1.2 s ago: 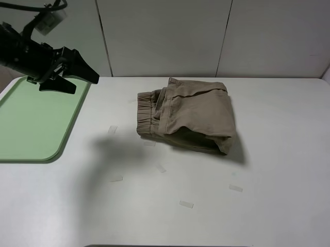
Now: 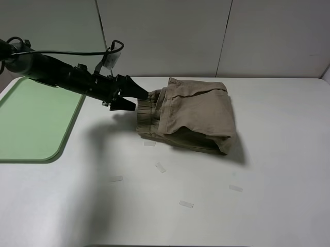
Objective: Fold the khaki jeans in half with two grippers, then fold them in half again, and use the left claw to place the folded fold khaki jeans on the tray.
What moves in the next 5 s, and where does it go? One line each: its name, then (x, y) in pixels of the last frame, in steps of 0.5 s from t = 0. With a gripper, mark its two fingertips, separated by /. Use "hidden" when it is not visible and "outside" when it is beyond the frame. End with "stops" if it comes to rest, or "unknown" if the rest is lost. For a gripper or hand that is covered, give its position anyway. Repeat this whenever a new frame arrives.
folded khaki jeans: (187, 115) (188, 116) (195, 116) (201, 116) (194, 116) (157, 114) (111, 111) (82, 110) (53, 109) (32, 109) (28, 111)
left gripper: (148, 96)/(135, 108) (164, 101)/(152, 111) (174, 106)/(165, 114) (176, 111)/(171, 115) (167, 111)/(164, 114) (130, 103)/(128, 106) (82, 95)/(80, 97) (52, 94)/(50, 97) (22, 93)/(20, 96) (3, 93)/(1, 97) (3, 94)/(1, 98)

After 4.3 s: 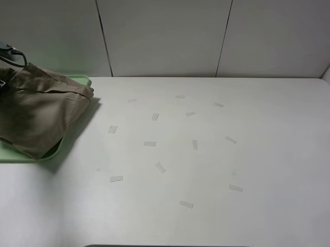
folded khaki jeans: (34, 109) (30, 111) (25, 113) (23, 115) stops

